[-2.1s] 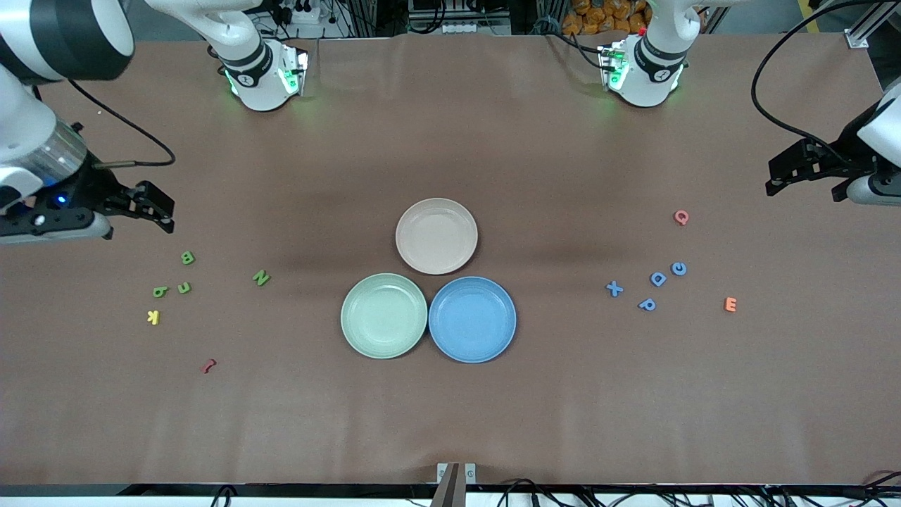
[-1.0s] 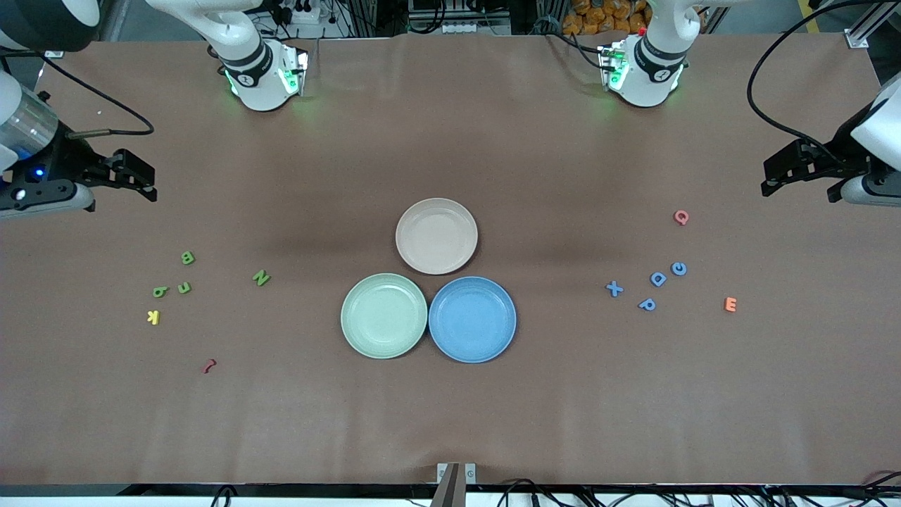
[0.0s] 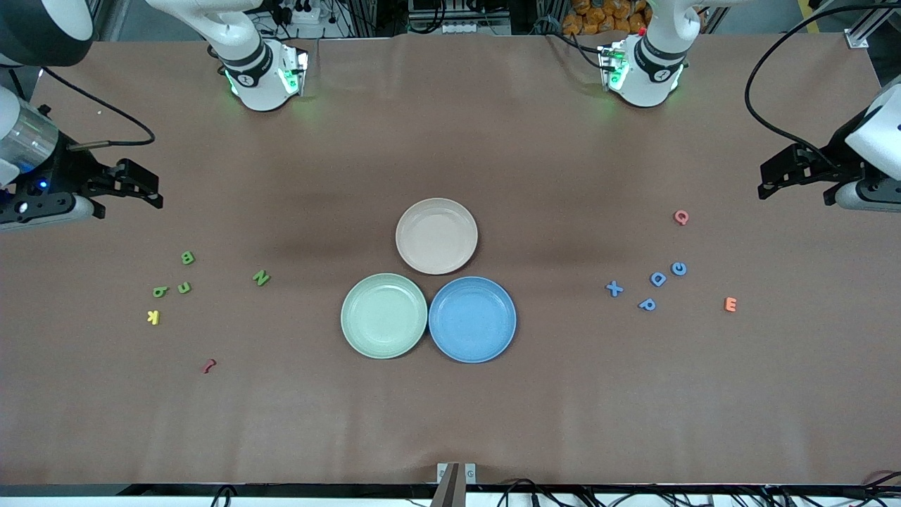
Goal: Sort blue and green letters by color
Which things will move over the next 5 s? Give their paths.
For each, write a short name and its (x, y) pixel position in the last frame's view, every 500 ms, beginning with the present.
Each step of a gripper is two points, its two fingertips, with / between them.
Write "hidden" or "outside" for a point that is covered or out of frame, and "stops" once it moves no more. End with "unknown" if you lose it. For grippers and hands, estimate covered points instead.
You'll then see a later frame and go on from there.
robot's left gripper: (762, 195)/(822, 200) (762, 195)/(822, 200) (758, 198)/(818, 203) (724, 237)/(778, 243) (690, 279)/(737, 284) (654, 295)/(697, 298) (642, 302)/(683, 304) (640, 307)/(677, 319) (639, 297)/(668, 325) (637, 289)/(661, 319) (639, 294)/(661, 319)
robot's right gripper: (108, 213)/(161, 204) (106, 211)/(159, 202) (106, 208)/(158, 201) (102, 208)/(155, 202) (102, 208)/(155, 202) (102, 208)/(155, 202) (103, 207)/(156, 202) (117, 204)/(167, 204) (161, 216)/(206, 225) (188, 231)/(227, 243) (213, 244)/(246, 260)

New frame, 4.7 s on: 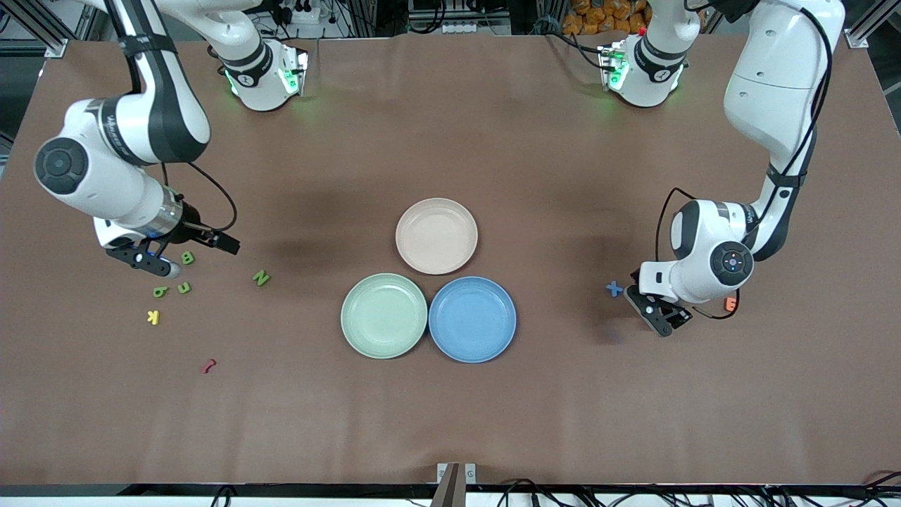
robot's left gripper: (636, 289)/(661, 318) (642, 302)/(657, 316) (640, 306)/(649, 313) (604, 309)/(616, 313) (524, 300)/(536, 301) (480, 296)/(491, 297) (468, 295)/(479, 296) (464, 302)/(487, 303) (506, 317)/(545, 322) (581, 299)/(619, 304) (600, 295)/(637, 309)
robot's right gripper: (199, 236)/(235, 250) (223, 250)/(254, 267) (240, 255)/(269, 274) (247, 259)/(273, 277) (251, 262)/(274, 279) (255, 264)/(276, 279) (258, 266)/(277, 280) (261, 268)/(275, 278) (258, 269)/(271, 279) stops

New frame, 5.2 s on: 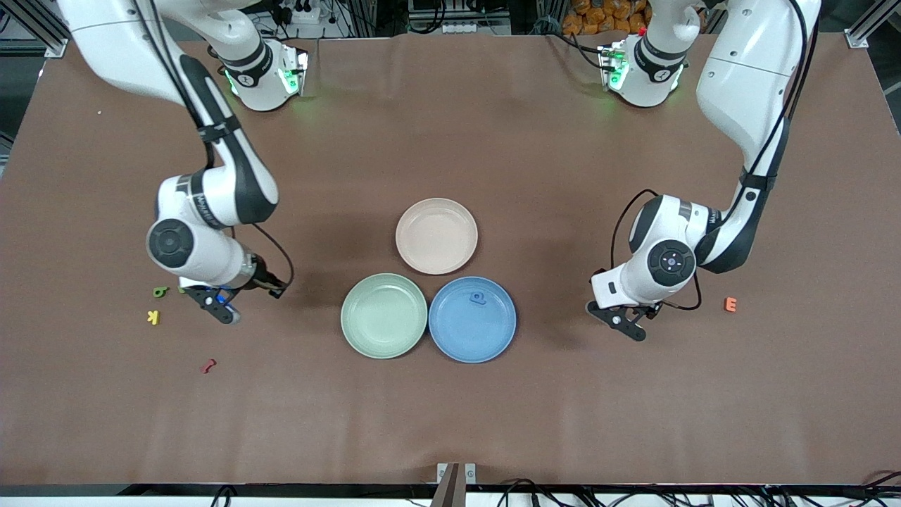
robot's left gripper: (600, 290)/(634, 310) (605, 282)/(634, 307) (605, 281)/(635, 305) (612, 290)/(627, 301) (614, 292)/(625, 301) (596, 309)/(610, 315) (536, 300)/(550, 302) (474, 297)/(488, 297) (454, 308)/(467, 307) (449, 309)/(473, 309) (452, 313)/(490, 313)
robot's right gripper: (271, 278)/(281, 285) (327, 275)/(337, 284) (361, 286)/(369, 295) (380, 284)/(391, 295) (371, 279)/(394, 307) (347, 276)/(374, 303) (295, 276)/(331, 293) (241, 285)/(282, 286) (186, 291)/(225, 282) (164, 300)/(201, 283) (159, 302)/(193, 283)

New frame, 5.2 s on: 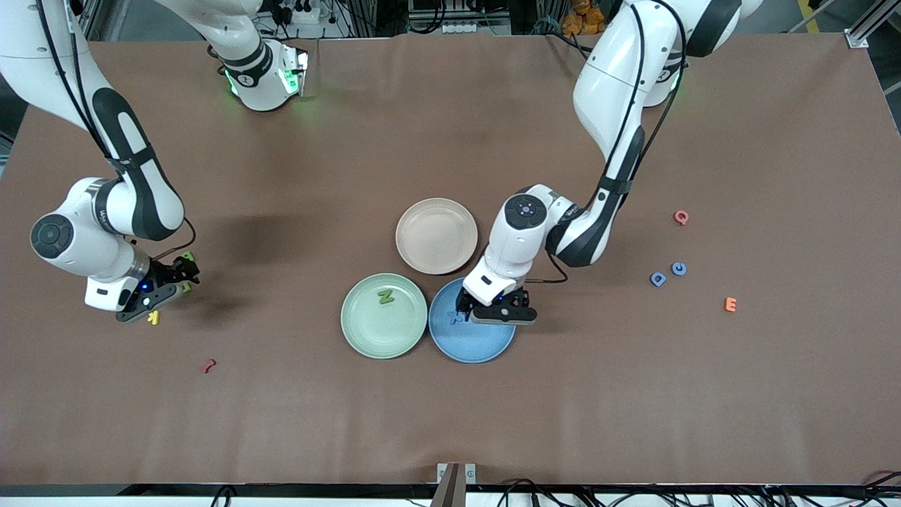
robot's left gripper: (466, 318)/(504, 320) (486, 319)/(523, 322) (490, 313)/(527, 318) (523, 308)/(561, 315) (566, 266)/(606, 277) (612, 258)/(646, 282) (641, 268)/(670, 295) (644, 267)/(673, 293) (640, 265)/(668, 290) (646, 270)/(669, 290) (651, 277)/(661, 285)
robot's right gripper: (162, 299)/(195, 281) (170, 292)/(197, 277) (174, 292)/(196, 280) (182, 290)/(191, 285) (181, 292)/(190, 287) (190, 295)/(199, 290) (209, 292)/(219, 289) (238, 290)/(248, 287) (273, 287)/(284, 286) (305, 285)/(316, 285) (340, 292)/(350, 293)

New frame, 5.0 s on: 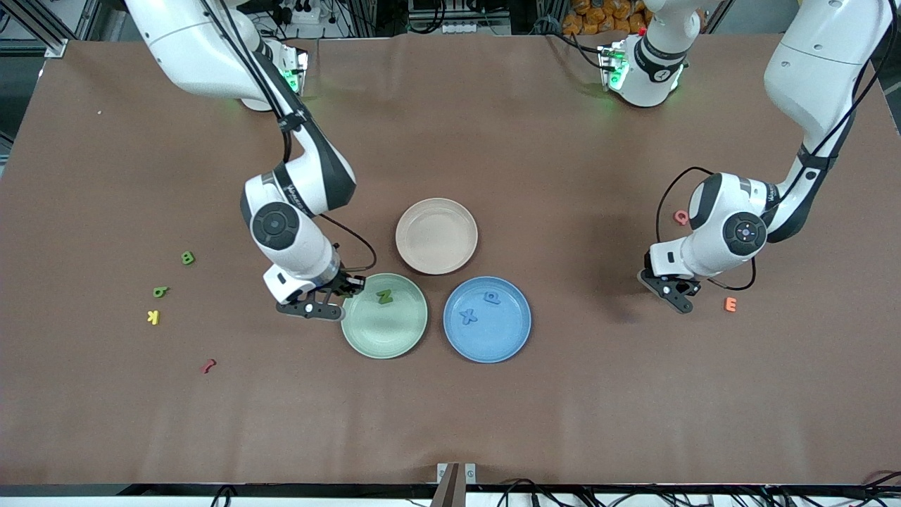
robot's left gripper: (651, 277)/(661, 285) (643, 288)/(654, 295) (587, 305)/(600, 308) (524, 300)/(537, 300) (503, 306)/(515, 306) (499, 312)/(516, 311) (500, 317)/(538, 318) (551, 317)/(590, 324) (614, 290)/(652, 302) (628, 265)/(665, 280) (649, 265)/(687, 281)
robot's right gripper: (340, 292)/(350, 293) (367, 302)/(377, 304) (366, 300)/(394, 308) (352, 297)/(389, 307) (294, 287)/(334, 295) (228, 273)/(270, 279) (189, 266)/(229, 273) (150, 265)/(188, 268) (139, 272)/(176, 271) (144, 282)/(180, 278) (138, 288)/(172, 283)

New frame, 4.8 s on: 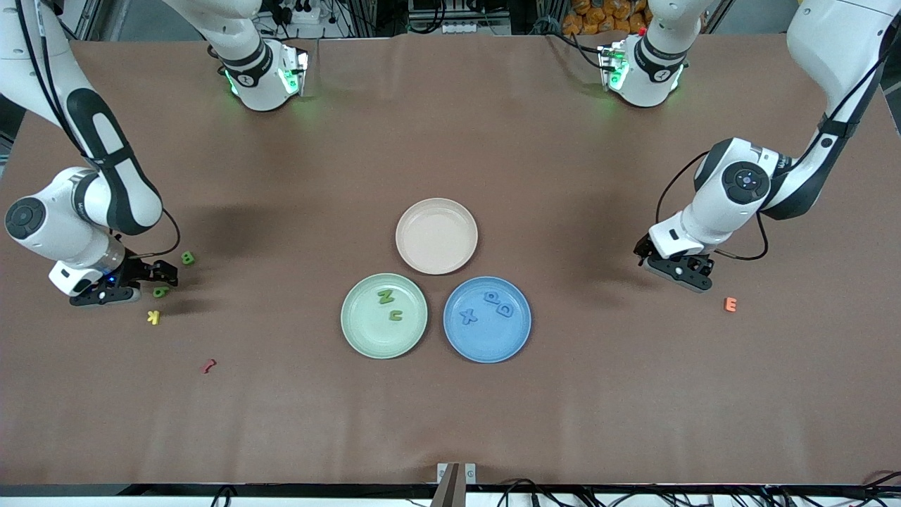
blue letter G: hidden (679, 268) (679, 268) (679, 268) (679, 268) hidden hidden hidden hidden hidden (491, 286)
robot's left gripper: (643, 264)/(680, 281) (675, 267)/(713, 277) (664, 269)/(701, 272) (660, 268)/(696, 271) (659, 268)/(695, 271) (669, 271)/(692, 273) (669, 275)/(682, 275) (635, 286)/(649, 286) (576, 297)/(590, 295) (518, 298)/(531, 294) (482, 287)/(495, 283)
robot's right gripper: (139, 287)/(174, 283) (142, 288)/(173, 283) (146, 290)/(174, 286) (151, 292)/(172, 288) (155, 293)/(169, 291) (164, 293)/(178, 291) (209, 293)/(224, 294) (276, 285)/(290, 288) (327, 282)/(341, 287) (363, 285)/(376, 292) (374, 289)/(388, 297)

